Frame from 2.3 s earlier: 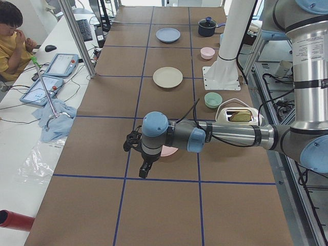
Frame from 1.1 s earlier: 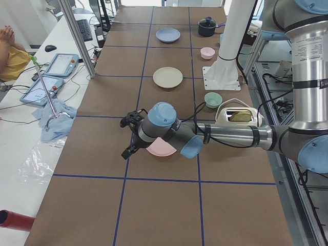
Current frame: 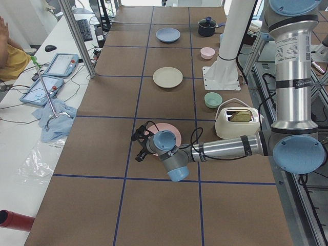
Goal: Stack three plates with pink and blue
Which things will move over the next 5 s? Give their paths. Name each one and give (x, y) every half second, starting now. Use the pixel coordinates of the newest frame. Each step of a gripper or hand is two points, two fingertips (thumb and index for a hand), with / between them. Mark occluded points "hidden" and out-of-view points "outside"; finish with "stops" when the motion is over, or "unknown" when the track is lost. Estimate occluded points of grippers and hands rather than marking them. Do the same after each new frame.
pink plate: (162, 139) (162, 139) (162, 139) (162, 131) (163, 112) (164, 93) (166, 77) (168, 70) (170, 72) (170, 73) (169, 75)
hand on the left: (0, 23)/(2, 17) (0, 23)/(3, 19) (1, 24)/(4, 21) (1, 26)/(5, 23) (3, 28)/(6, 26) (4, 30)/(8, 28) (8, 32)/(13, 31) (13, 33)/(18, 34) (14, 34)/(20, 38) stops
hand on the right: (3, 24)/(4, 19) (3, 23)/(4, 19) (3, 22)/(5, 20) (3, 22)/(5, 20) (3, 22)/(5, 20) (3, 21)/(5, 20) (9, 23)/(15, 21) (16, 24)/(23, 22) (15, 24)/(20, 20) (15, 23)/(18, 20) (14, 23)/(17, 19)
robot's left gripper: (139, 156)/(149, 144) (147, 159)/(153, 147) (151, 158)/(156, 149) (154, 153)/(155, 152) (155, 142)/(156, 141) (154, 111)/(154, 110) (157, 88)/(158, 87) (161, 81)/(162, 81) (164, 83)/(164, 83) (163, 85)/(163, 84) (161, 88)/(163, 82)

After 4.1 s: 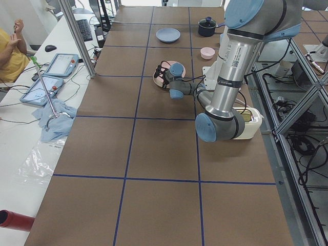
blue plate: (168, 35) (168, 35) (168, 35) (168, 35) (168, 35) (168, 35) (168, 35) (169, 35) (163, 35) (159, 42) (155, 51)
hand on the left: (15, 35)/(21, 39) (14, 35)/(20, 39) (14, 36)/(20, 38) (13, 36)/(19, 38) (13, 37)/(18, 39) (13, 37)/(18, 39) (13, 38)/(17, 39) (6, 35)/(11, 37) (5, 34)/(10, 37) (6, 34)/(11, 37) (7, 34)/(13, 37)
hand on the right: (15, 24)/(19, 20) (15, 23)/(18, 19) (14, 23)/(17, 19) (13, 23)/(15, 19) (11, 24)/(12, 19) stops
robot's left gripper: (164, 84)/(164, 83) (163, 85)/(163, 84) (158, 89)/(162, 81) (145, 101)/(154, 92) (136, 116)/(148, 108) (136, 119)/(148, 111) (136, 120)/(148, 112) (136, 120)/(148, 112) (134, 122)/(146, 114) (131, 126)/(144, 118) (131, 127)/(144, 118)
robot's right gripper: (164, 7)/(163, 4) (164, 7)/(163, 4) (164, 7)/(163, 4) (166, 11)/(166, 8) (167, 21)/(168, 17) (168, 28)/(169, 25) (168, 30)/(169, 27) (168, 31)/(168, 30) (164, 31)/(164, 31) (152, 33)/(152, 33) (155, 49)/(155, 49)

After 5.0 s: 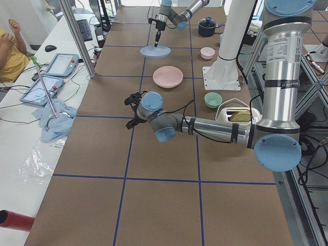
blue plate: (155, 51) (159, 58) (162, 65) (166, 71) (167, 73) (167, 74) stops
robot's left gripper: (131, 127)/(144, 118) (131, 127)/(144, 119) (131, 128)/(144, 119) (131, 128)/(144, 119) (131, 129)/(144, 120) (133, 139)/(145, 129) (135, 156)/(146, 145) (134, 175)/(145, 161) (131, 186)/(142, 170) (126, 185)/(135, 167) (130, 181)/(136, 163)
robot's right gripper: (155, 49)/(155, 49) (161, 60)/(161, 60) (164, 62)/(164, 62) (166, 64)/(166, 63) (168, 63)/(168, 61) (156, 47)/(158, 42) (146, 28)/(146, 22) (150, 15)/(148, 10) (159, 11)/(157, 7) (163, 11)/(161, 7) (163, 11)/(162, 7)

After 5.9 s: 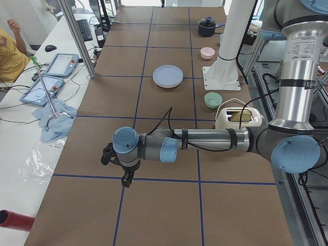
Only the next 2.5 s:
hand on the right: (10, 25)/(9, 20) (10, 25)/(8, 20) (9, 26)/(7, 21) (10, 28)/(7, 24) (10, 30)/(6, 26) (11, 35)/(8, 31)

